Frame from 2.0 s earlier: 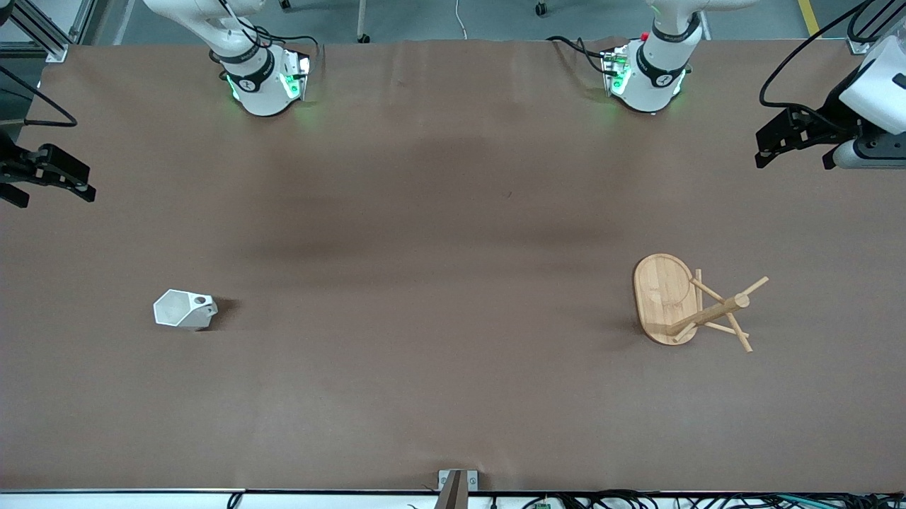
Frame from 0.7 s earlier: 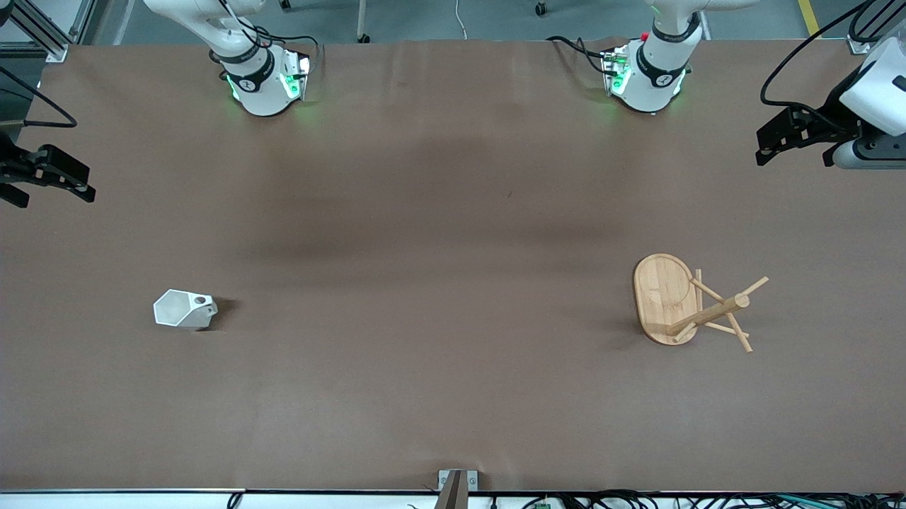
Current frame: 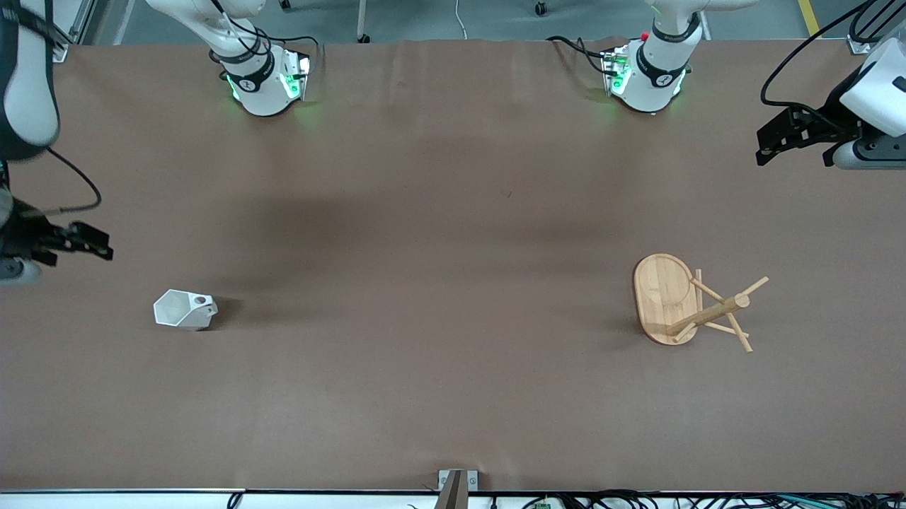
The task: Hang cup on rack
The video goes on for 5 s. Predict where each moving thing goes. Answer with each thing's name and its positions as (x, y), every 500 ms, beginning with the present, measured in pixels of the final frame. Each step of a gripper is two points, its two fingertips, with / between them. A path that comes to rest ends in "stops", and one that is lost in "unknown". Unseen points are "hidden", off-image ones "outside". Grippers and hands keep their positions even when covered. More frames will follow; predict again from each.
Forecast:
white faceted cup: (184, 310) (184, 310) (185, 310) (187, 310) (188, 310) (232, 302) (279, 293) (328, 283) (402, 252) (438, 231) (466, 212)
robot's left gripper: (760, 161)/(821, 162) (761, 161)/(822, 162) (761, 161)/(822, 162) (761, 161)/(822, 162) (761, 161)/(822, 162) (760, 161)/(821, 162) (759, 161)/(820, 162) (757, 162)/(818, 163) (709, 153)/(768, 174) (596, 116)/(644, 153) (537, 102)/(571, 146)
robot's right gripper: (55, 259)/(107, 254) (106, 301)/(148, 295) (134, 316)/(172, 310) (153, 318)/(178, 312) (168, 313)/(170, 313) (176, 312)/(177, 312) (232, 305)/(234, 305) (319, 285)/(320, 285) (392, 254)/(393, 254) (429, 234)/(430, 233) (457, 216)/(458, 216)

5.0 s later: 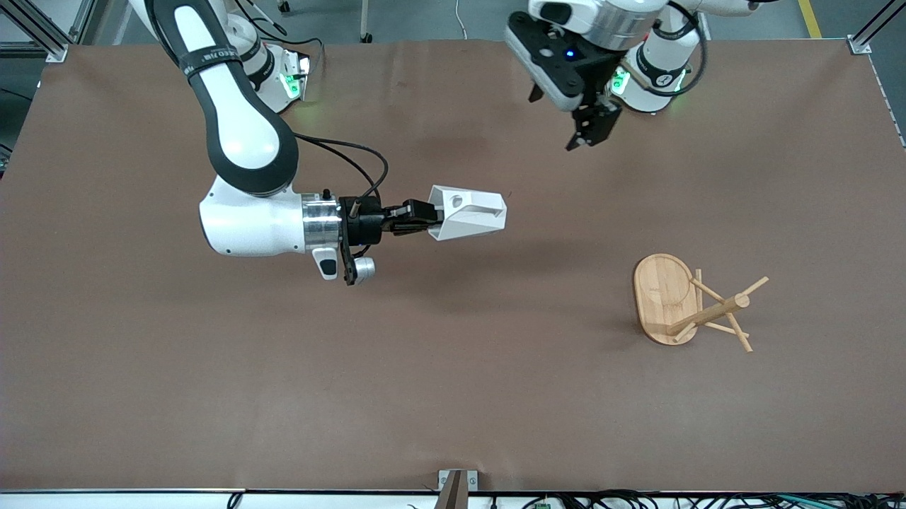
white faceted cup: (466, 212) (470, 198) (469, 191) (469, 189) (469, 189) (469, 189) (469, 188) (467, 188) (503, 211) (545, 238) (587, 264)
robot's left gripper: (537, 102)/(572, 146) (514, 117)/(538, 164) (508, 133)/(525, 181) (502, 143)/(516, 192) (497, 156)/(510, 205) (493, 158)/(505, 207) (491, 162)/(502, 210) (487, 163)/(496, 204) (487, 167)/(495, 202) (505, 184)/(522, 218) (585, 229)/(616, 257)
robot's right gripper: (457, 216)/(457, 216) (461, 200)/(461, 200) (460, 193)/(461, 192) (460, 192)/(461, 191) (460, 192)/(461, 191) (460, 191)/(461, 191) (460, 190)/(461, 190) (460, 190)/(461, 189) (459, 192)/(462, 189) (414, 227)/(423, 215) (323, 273)/(339, 265)

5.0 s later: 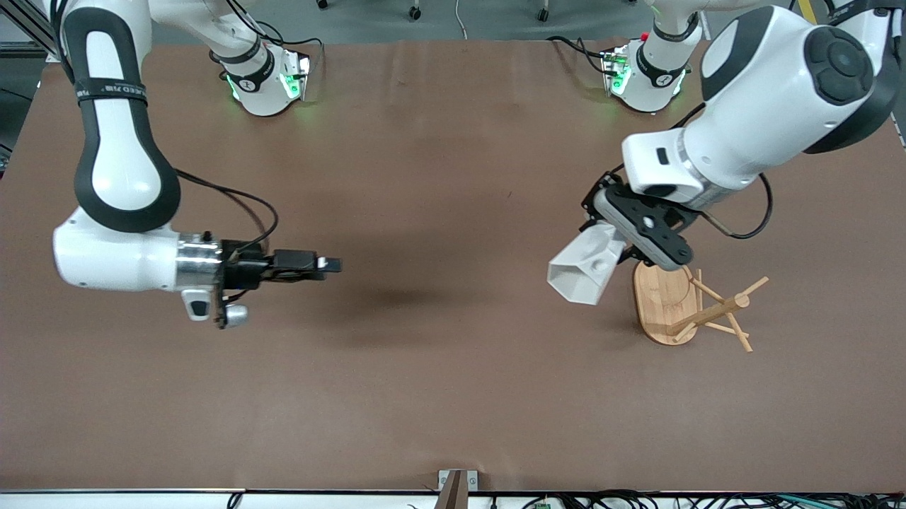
white faceted cup: (586, 264) (628, 275) (671, 286) (677, 273) (656, 248) (651, 254) (647, 264) (649, 272) (656, 276) (669, 279) (677, 281)
robot's left gripper: (584, 229)/(615, 257) (601, 240)/(637, 261) (647, 251)/(685, 268) (658, 240)/(695, 252) (638, 216)/(672, 227) (639, 224)/(671, 236) (635, 233)/(666, 246) (636, 243)/(666, 256) (645, 247)/(676, 260) (658, 249)/(688, 263) (664, 251)/(694, 264)
robot's right gripper: (324, 273)/(340, 265) (204, 287)/(236, 282) (98, 280)/(137, 276) (32, 256)/(82, 252) outside/(41, 234) outside/(17, 203) outside/(29, 179) outside/(47, 164) outside/(52, 164) stops

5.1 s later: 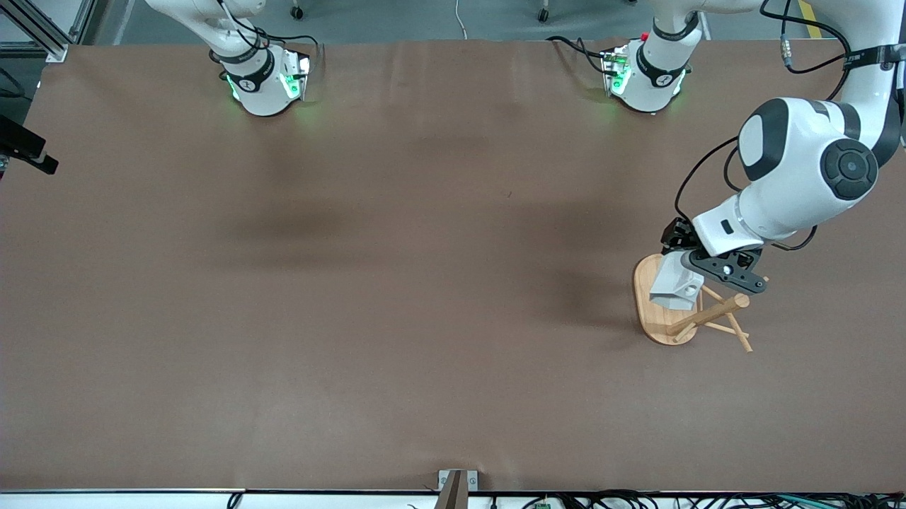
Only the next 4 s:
white faceted cup: (678, 281) (686, 286) (688, 288) (693, 305) stops
robot's left gripper: (666, 251)/(696, 265) (673, 256)/(703, 269) (672, 259)/(705, 273) (688, 258)/(733, 275) (733, 224)/(785, 235) (742, 201)/(800, 208) (784, 204)/(847, 212) (751, 185)/(812, 190) (751, 181)/(812, 185)

